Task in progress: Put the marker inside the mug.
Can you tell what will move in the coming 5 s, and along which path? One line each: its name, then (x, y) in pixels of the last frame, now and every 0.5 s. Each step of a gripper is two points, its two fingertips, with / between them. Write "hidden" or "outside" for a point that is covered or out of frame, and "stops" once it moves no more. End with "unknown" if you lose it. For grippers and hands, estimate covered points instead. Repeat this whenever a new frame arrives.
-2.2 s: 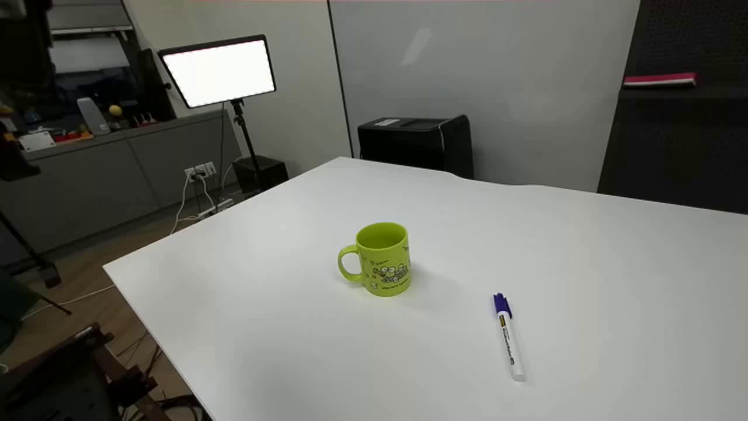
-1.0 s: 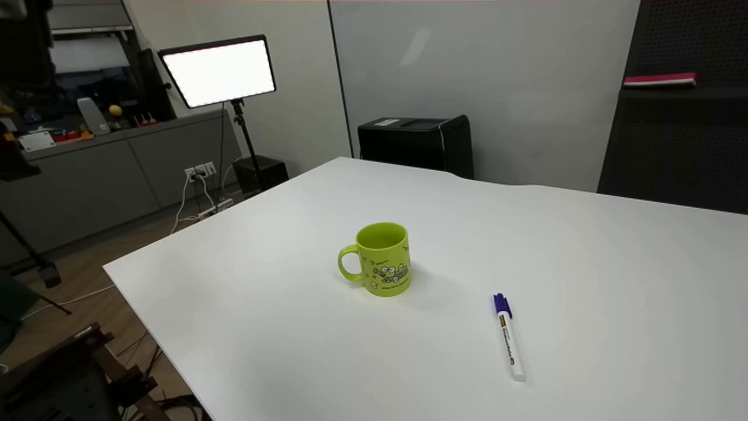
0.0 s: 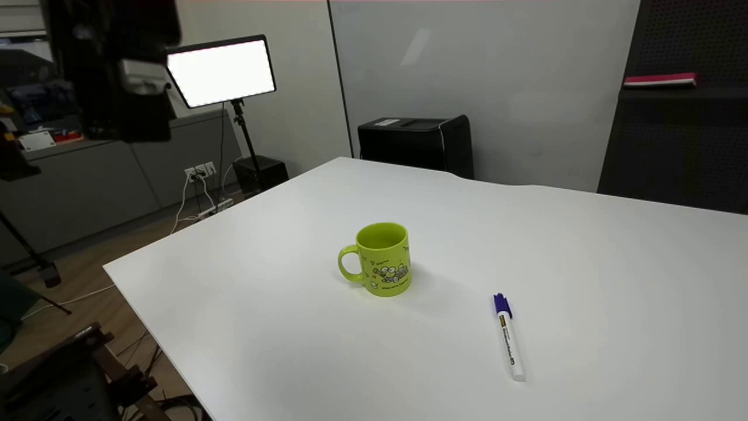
gripper: (150, 136)/(110, 136) (254, 183)/(173, 176) (388, 200)/(282, 196) (512, 189)/(386, 189) (534, 179)/(412, 174) (531, 181)/(410, 174) (529, 189)/(409, 181) (526, 247)/(415, 230) (536, 299)/(427, 276) (555, 335)/(449, 309) (553, 336)/(456, 317)

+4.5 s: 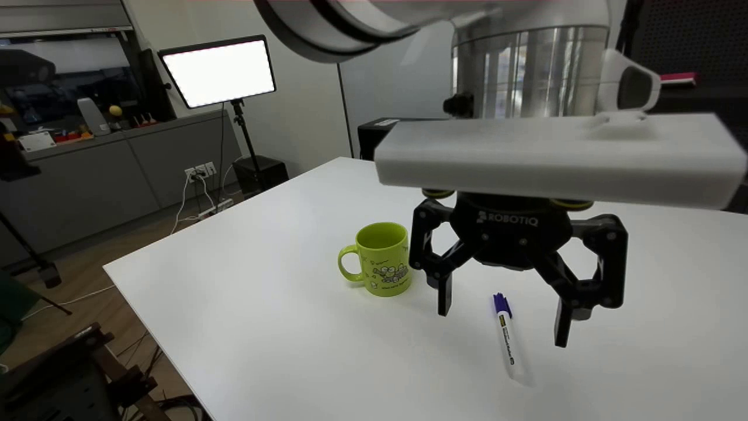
gripper: (556, 336)/(451, 310) (552, 335)/(456, 317) (577, 324)/(484, 315) (593, 328)/(503, 321) (569, 326)/(490, 323) (586, 335)/(504, 333) (589, 335)/(507, 333) (574, 334)/(495, 330) (561, 325)/(486, 321) (566, 336)/(490, 330) (565, 335)/(489, 330)

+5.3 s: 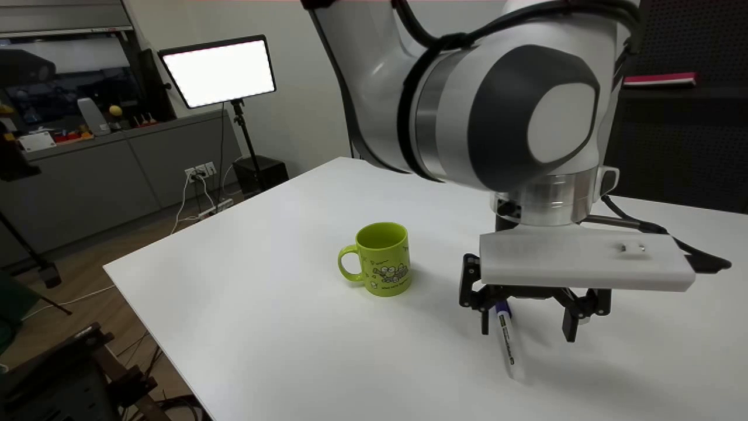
white marker with blue cap: (508, 337) (508, 337) (508, 337) (523, 339) (525, 337) (524, 326) (523, 298) (521, 269) (512, 252) (496, 239) (475, 228)
gripper: (565, 335)/(489, 330) (555, 340)/(481, 337) (539, 347)/(487, 346) (534, 345)/(517, 345) (532, 345)/(516, 345) (531, 334)/(515, 334) (529, 312)/(514, 312) (534, 278)/(519, 280) (522, 260)/(507, 263) (507, 246)/(492, 249) (494, 233)/(478, 236)

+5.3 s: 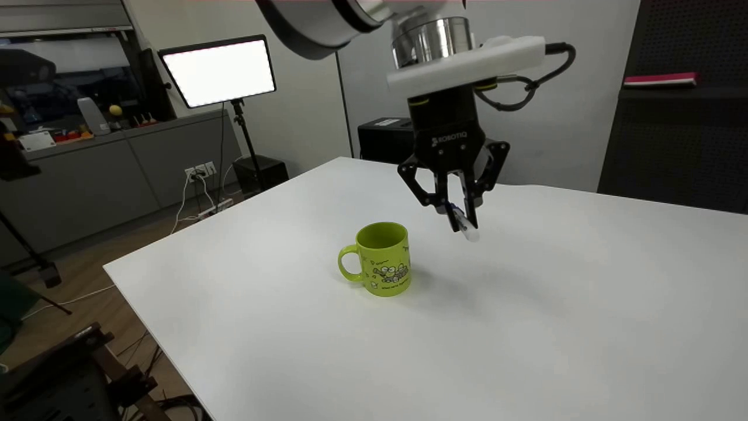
white marker with blue cap: (460, 221) (433, 219) (406, 216) (381, 215) (387, 224) (394, 233) (395, 234) (392, 237) (387, 243) (386, 245) (384, 253)
gripper: (472, 227)/(457, 230) (431, 227)/(416, 230) (403, 225)/(387, 227) (386, 221)/(370, 221) (396, 231)/(381, 232) (405, 238)/(391, 237) (405, 237)/(392, 236) (401, 241)/(388, 241) (395, 248)/(382, 248) (393, 248)/(380, 248) (407, 250)/(369, 247)

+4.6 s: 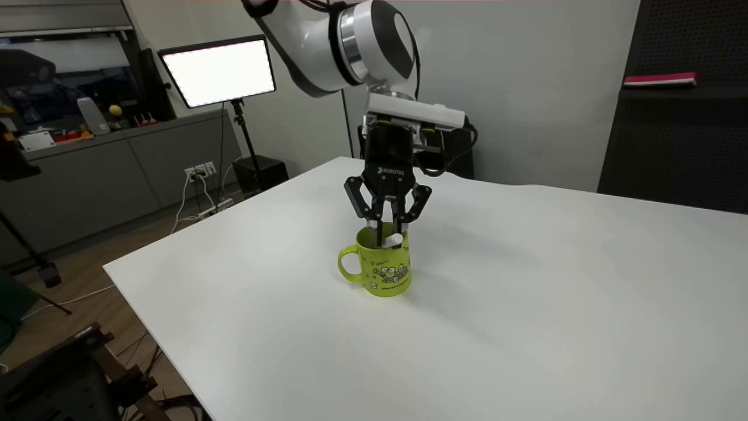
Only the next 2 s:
gripper: (395, 249)/(380, 247) (411, 249)/(367, 246) (444, 215)/(394, 224) (447, 197)/(393, 208) (436, 198)/(381, 198)

